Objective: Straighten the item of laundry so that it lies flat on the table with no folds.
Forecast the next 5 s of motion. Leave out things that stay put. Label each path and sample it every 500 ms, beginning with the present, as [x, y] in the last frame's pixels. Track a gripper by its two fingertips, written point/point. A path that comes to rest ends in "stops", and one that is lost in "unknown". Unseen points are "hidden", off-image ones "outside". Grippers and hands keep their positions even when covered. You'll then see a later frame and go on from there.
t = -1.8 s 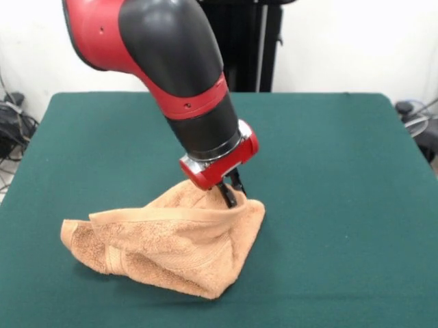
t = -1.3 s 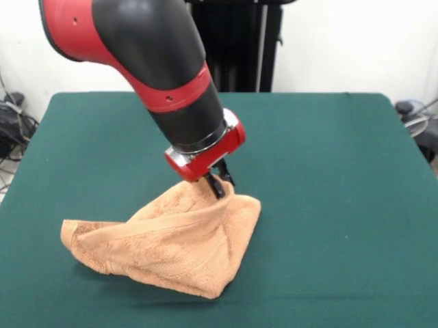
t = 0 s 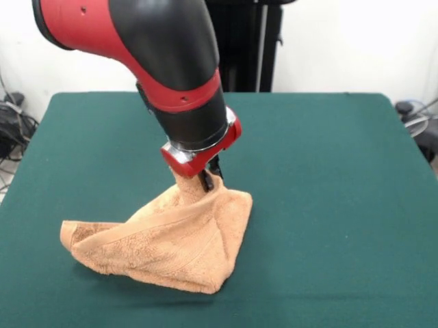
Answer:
orange towel: [171, 236] [172, 236] [170, 233] [166, 235] [166, 236] [165, 236] [162, 234] [163, 231] [166, 229] [168, 224] [173, 218]
gripper: [217, 184]/[217, 184] [219, 180]/[219, 180] [213, 174]/[213, 174] [203, 178]/[203, 178] [203, 178]/[203, 178] [200, 187]/[200, 187] [182, 189]/[182, 189] [194, 180]/[194, 180] [223, 178]/[223, 178] [238, 175]/[238, 175] [240, 160]/[240, 160]

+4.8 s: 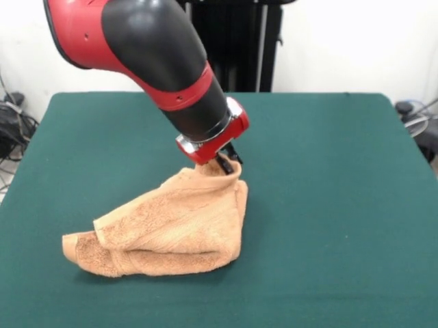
orange towel: [170, 221] [180, 211] [183, 208] [183, 208] [183, 208] [188, 203] [192, 200] [190, 195] [186, 190] [187, 192] [193, 197]
gripper: [238, 169]/[238, 169] [239, 144]/[239, 144] [234, 139]/[234, 139] [233, 146]/[233, 146] [216, 154]/[216, 154] [206, 147]/[206, 147] [204, 143]/[204, 143] [196, 135]/[196, 135] [179, 133]/[179, 133] [171, 151]/[171, 151] [183, 165]/[183, 165]

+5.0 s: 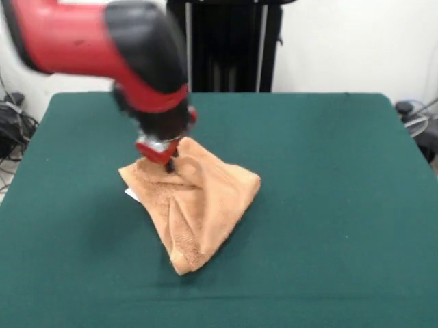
orange towel: [191, 197] [214, 204] [223, 201] [216, 208] [212, 205] [213, 195] [217, 186] [226, 184] [230, 188] [224, 190] [220, 188]
gripper: [179, 165]/[179, 165] [241, 155]/[241, 155] [266, 164]/[266, 164] [234, 172]/[234, 172] [226, 164]/[226, 164] [225, 137]/[225, 137] [255, 114]/[255, 114] [275, 119]/[275, 119] [275, 135]/[275, 135] [265, 140]/[265, 140] [256, 133]/[256, 133]

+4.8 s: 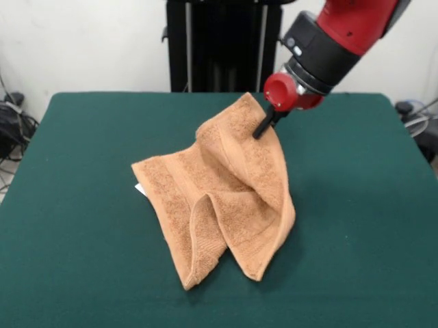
orange towel: [220, 189] [220, 187] [226, 182] [240, 180] [250, 181] [248, 197] [244, 214] stops
gripper: [260, 137]/[260, 137] [260, 132]/[260, 132] [272, 121]/[272, 121] [281, 107]/[281, 107] [291, 103]/[291, 103] [294, 102]/[284, 102] [294, 102]/[284, 102] [291, 94]/[280, 94] [245, 92]/[225, 90] [188, 121]/[161, 121] [199, 149]/[174, 154]

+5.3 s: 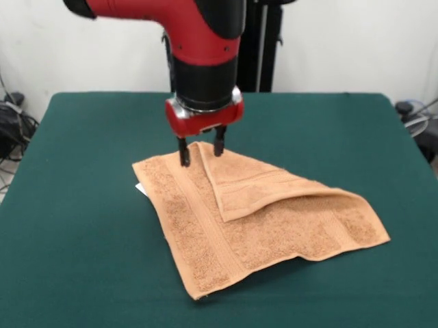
gripper: [218, 155]/[195, 164] [242, 155]/[220, 166] [251, 157]/[229, 169] [240, 158]/[219, 170] [229, 169]/[210, 180] [228, 178]/[209, 190] [232, 183]/[214, 195] [236, 185]/[218, 196] stops

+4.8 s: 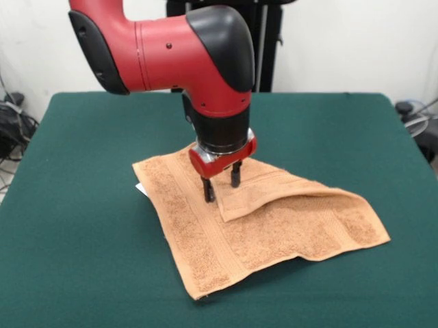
gripper: [236, 187]/[218, 198] [237, 187]/[218, 199] [230, 191]/[222, 196] [226, 194]/[226, 194] [226, 194]/[226, 194] [243, 183]/[243, 183] [282, 160]/[282, 160] [280, 164]/[280, 164] [263, 176]/[263, 176] [263, 174]/[263, 174] [263, 157]/[263, 157]

